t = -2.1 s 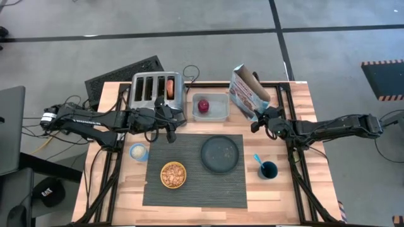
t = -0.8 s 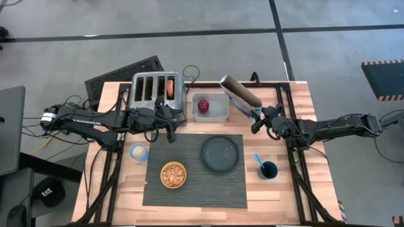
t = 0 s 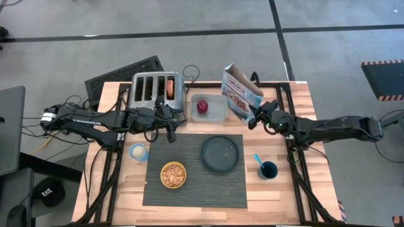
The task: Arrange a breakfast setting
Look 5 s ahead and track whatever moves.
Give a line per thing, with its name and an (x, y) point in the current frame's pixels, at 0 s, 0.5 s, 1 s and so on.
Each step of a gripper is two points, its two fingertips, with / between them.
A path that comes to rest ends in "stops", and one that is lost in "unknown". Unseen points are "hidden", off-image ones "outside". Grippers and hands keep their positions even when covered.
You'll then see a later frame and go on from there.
light blue cereal box: (242, 95) (240, 96) (238, 96) (235, 97) (232, 98) (227, 100) (225, 101) (229, 102) (232, 103) stops
robot's left gripper: (184, 111)/(187, 119) (184, 111)/(187, 119) (184, 111)/(187, 119) (184, 111)/(187, 119) (184, 111)/(187, 119) (184, 111)/(187, 119) (184, 111)/(187, 119) (186, 118)/(188, 126) (186, 133)/(187, 141) (174, 101)/(179, 108) (164, 83)/(170, 86)
robot's right gripper: (250, 106)/(250, 106) (246, 107)/(249, 105) (243, 111)/(249, 105) (243, 111)/(248, 105) (242, 116)/(247, 109) (241, 121)/(246, 113) (241, 121)/(246, 114) (241, 124)/(245, 117) (234, 133)/(237, 124) (226, 137)/(229, 129) (226, 138)/(229, 130)

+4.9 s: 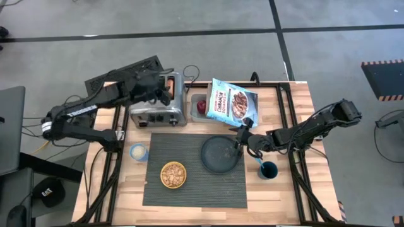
bagel half: (170, 89) (170, 89) (170, 89) (180, 98) (190, 107) (199, 116) (215, 144) (217, 155) stops
robot's left gripper: (164, 83)/(170, 87) (168, 86)/(174, 88) (170, 84)/(174, 86) (173, 83)/(175, 84) (176, 80)/(177, 82) (196, 118)/(196, 121) (211, 150)/(211, 152) (215, 160)/(214, 163) (215, 157)/(214, 159) (215, 155)/(214, 163) (209, 151)/(208, 159)

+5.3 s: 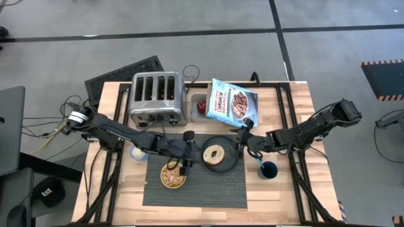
red apple: (202, 107) (202, 107) hidden (202, 107) (202, 107) (202, 107) (202, 106) (199, 105) (195, 119) (193, 133) (192, 140)
robot's left gripper: (204, 152)/(203, 161) (202, 123)/(204, 133) (202, 98)/(205, 113) (201, 100)/(203, 113) (202, 99)/(204, 112) (202, 101)/(204, 112) (202, 102)/(203, 110) (199, 98)/(201, 107) (194, 109)/(195, 119) (192, 129)/(193, 139) (191, 134)/(193, 144)

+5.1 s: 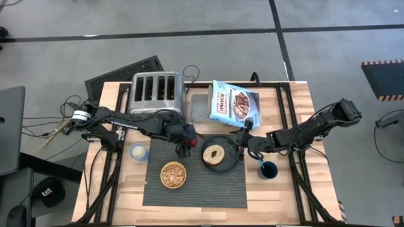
light blue cup with white contents: (139, 153) (139, 153) (139, 153) (139, 153) (139, 153) (139, 153) (138, 152) (135, 149) (132, 145) stops
robot's left gripper: (191, 135)/(193, 144) (188, 139)/(190, 148) (189, 138)/(191, 148) (188, 137)/(190, 148) (178, 138)/(180, 150) (158, 166)/(163, 178) (136, 177)/(146, 183) (142, 179)/(149, 183) (143, 181)/(150, 184) (144, 181)/(148, 184) (145, 182)/(146, 183)

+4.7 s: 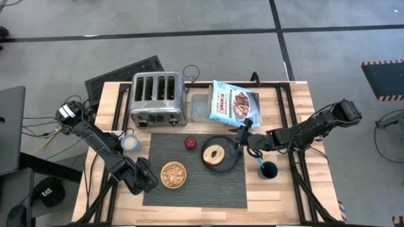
robot's left gripper: (144, 182)/(147, 184) (145, 183)/(146, 184) (144, 183)/(144, 183) (144, 184)/(145, 184) (143, 181)/(146, 187) (143, 180)/(145, 185) (144, 181)/(144, 181) (145, 181)/(145, 181) (149, 181)/(149, 181) (168, 174)/(168, 175) (174, 166)/(176, 173)

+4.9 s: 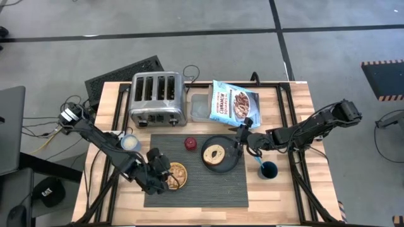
blue plastic spoon: (259, 161) (259, 161) (259, 161) (259, 161) (259, 161) (259, 162) (259, 162) (260, 162) (253, 158) (245, 154) (239, 151)
robot's left gripper: (171, 167)/(173, 172) (189, 161)/(190, 168) (193, 156)/(194, 163) (194, 152)/(194, 159) (193, 152)/(194, 159) (194, 152)/(194, 159) (193, 152)/(194, 159) (193, 152)/(194, 159) (193, 152)/(194, 159) (194, 152)/(195, 159) (199, 144)/(201, 157)
robot's right gripper: (226, 138)/(229, 130) (227, 137)/(229, 128) (229, 131)/(231, 122) (244, 134)/(246, 125) (267, 163)/(269, 154) (258, 166)/(260, 157) (257, 161)/(258, 159) (258, 161)/(258, 158) (262, 156)/(263, 153) (253, 149)/(254, 146) (235, 148)/(235, 145)

